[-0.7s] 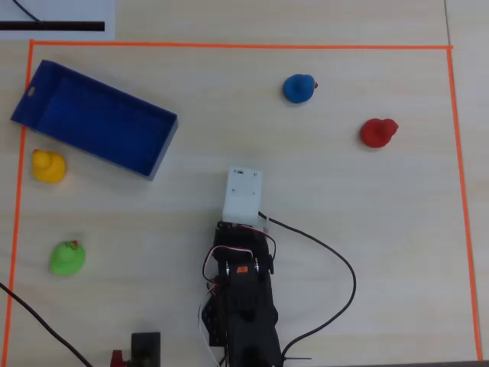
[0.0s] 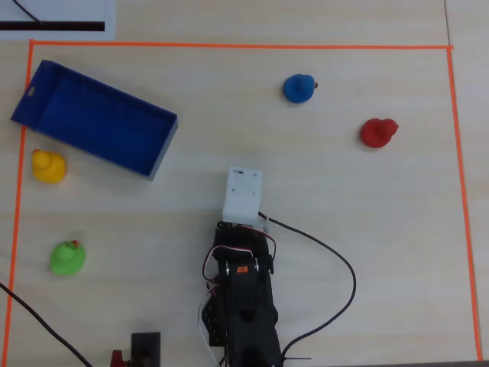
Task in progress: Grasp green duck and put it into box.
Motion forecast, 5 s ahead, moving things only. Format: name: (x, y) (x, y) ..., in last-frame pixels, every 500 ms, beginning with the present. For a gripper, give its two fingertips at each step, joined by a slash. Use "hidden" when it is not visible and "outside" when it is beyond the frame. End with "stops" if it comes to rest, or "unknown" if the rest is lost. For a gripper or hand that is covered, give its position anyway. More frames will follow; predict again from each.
gripper: (237, 225)/(232, 224) (237, 225)/(232, 224) (237, 225)/(232, 224) (237, 225)/(232, 224) (237, 225)/(232, 224) (237, 225)/(232, 224) (238, 225)/(233, 224) (242, 210)/(239, 209) (163, 204)/(123, 202) (101, 229)/(57, 234) (94, 238)/(52, 244)

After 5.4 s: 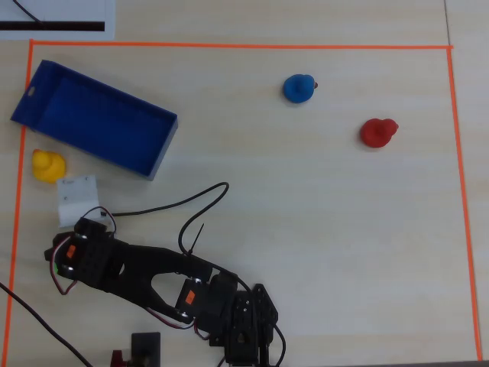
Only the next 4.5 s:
green rubber duck: (67, 258) (67, 258) hidden hidden (113, 139) hidden hidden (121, 144) stops
gripper: (96, 246)/(56, 253) (94, 250)/(54, 256) (90, 250)/(69, 252) (102, 183)/(94, 181) (125, 126)/(118, 122) (124, 142)/(94, 126) (137, 133)/(137, 132) (211, 183)/(211, 183) (233, 220)/(233, 220) (242, 225)/(242, 225)

